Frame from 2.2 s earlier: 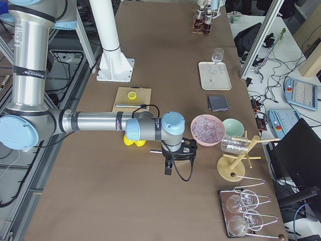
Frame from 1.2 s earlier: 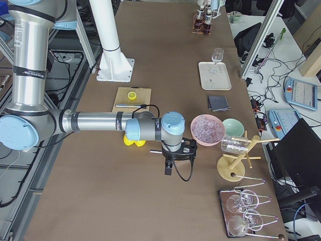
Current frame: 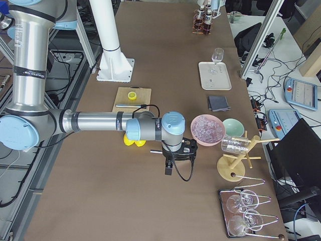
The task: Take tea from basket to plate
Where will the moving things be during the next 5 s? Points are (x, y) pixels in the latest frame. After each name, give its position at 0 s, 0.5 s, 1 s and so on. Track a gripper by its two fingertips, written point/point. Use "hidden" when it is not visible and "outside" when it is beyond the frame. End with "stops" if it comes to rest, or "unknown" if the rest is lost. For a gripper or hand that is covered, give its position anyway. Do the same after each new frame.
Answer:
tea bottle with white cap: (208, 22) (208, 22) (206, 21) (205, 20) (199, 18) (194, 16) (188, 28) (183, 39) (181, 48) (178, 57) (178, 60)
copper wire basket: (202, 22) (202, 22) (201, 21) (199, 19) (193, 16) (188, 14) (182, 24) (176, 35) (174, 44) (171, 52) (171, 55)
tea bottle with white cap: (199, 19) (199, 19) (198, 18) (196, 16) (190, 13) (184, 9) (178, 21) (172, 32) (169, 40) (166, 49) (166, 52)
tea bottle with white cap: (207, 17) (207, 17) (206, 16) (204, 15) (199, 11) (194, 7) (189, 18) (184, 28) (181, 36) (178, 43) (178, 46)
robot's left gripper: outside outside outside outside outside outside outside (185, 9)/(182, 9) (177, 21)/(174, 21) (175, 27)/(172, 27) (176, 30)/(173, 30)
robot's right gripper: (171, 155)/(169, 172) (171, 155)/(169, 172) (171, 155)/(169, 172) (171, 155)/(169, 172) (171, 156)/(169, 173) (171, 156)/(169, 173) (171, 155)/(169, 173) (170, 155)/(168, 172) (169, 153)/(167, 170) (176, 145)/(176, 161) (189, 117)/(193, 131)

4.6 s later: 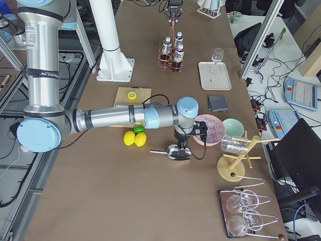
tea bottle with white cap: (178, 59) (178, 60) (178, 61) (178, 62) (178, 63) (177, 64) (177, 64) (177, 65) (177, 64) (179, 59) (183, 54)
copper wire basket: (171, 54) (171, 55) (171, 57) (171, 58) (171, 59) stops
tea bottle with white cap: (166, 51) (166, 52) (166, 53) (166, 54) (166, 56) stops
tea bottle with white cap: (178, 45) (178, 47) (178, 48) (178, 49) (178, 51) stops
robot's left gripper: (175, 28)/(172, 27) (176, 30)/(173, 30) (176, 31)/(173, 31) (176, 34)/(172, 34) stops
robot's right gripper: (179, 139)/(179, 155) (191, 111)/(195, 124) (193, 90)/(199, 101) (186, 73)/(194, 84) (184, 56)/(193, 65) (182, 49)/(191, 56) (177, 49)/(186, 56) (176, 51)/(185, 58) (177, 52)/(186, 58) (181, 52)/(185, 54) (187, 42)/(190, 44)

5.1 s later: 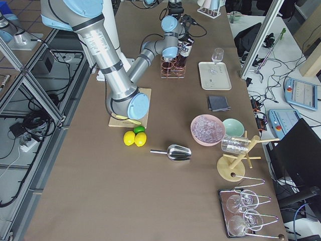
tea bottle with white cap: (185, 53) (195, 55) (206, 59) (220, 71) (219, 71) (219, 71) stops
copper wire basket: (173, 61) (173, 61) (173, 60) (175, 55) (182, 44) (188, 34) (192, 27) (194, 23) (196, 20) (198, 19) (200, 20)
tea bottle with white cap: (168, 58) (168, 57) (168, 57) (170, 52) (176, 41) (183, 29) (187, 22) (189, 19) (191, 16) (193, 15) (195, 16)
tea bottle with white cap: (179, 53) (179, 52) (179, 52) (181, 47) (187, 36) (193, 25) (197, 18) (198, 16) (200, 14) (202, 14) (204, 15)
robot's left gripper: (175, 35)/(172, 35) (175, 35)/(172, 35) (176, 33)/(172, 34) (179, 28)/(176, 28) (187, 17)/(184, 17) (194, 4)/(191, 5) outside outside outside outside outside
robot's right gripper: (188, 41)/(192, 43) (198, 34)/(202, 37) (214, 45)/(217, 47) (226, 57)/(230, 60) (223, 56)/(227, 58) (224, 57)/(227, 59) (222, 59)/(225, 62) (220, 59)/(225, 62) (217, 55)/(226, 62) (219, 52)/(228, 59) (211, 72)/(216, 81)

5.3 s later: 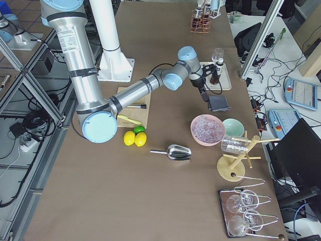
robot's right gripper: (203, 91)/(207, 101) (187, 130)/(190, 143) (178, 141)/(181, 157) (167, 149)/(168, 167) (163, 152)/(163, 171) (163, 154)/(163, 172) (167, 148)/(169, 165) stops

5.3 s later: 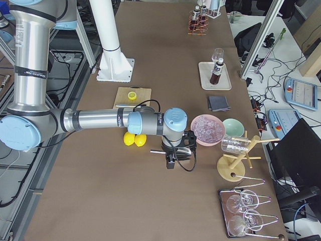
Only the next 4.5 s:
robot's left gripper: outside outside/(180, 0) outside/(178, 1) outside/(178, 2) stops

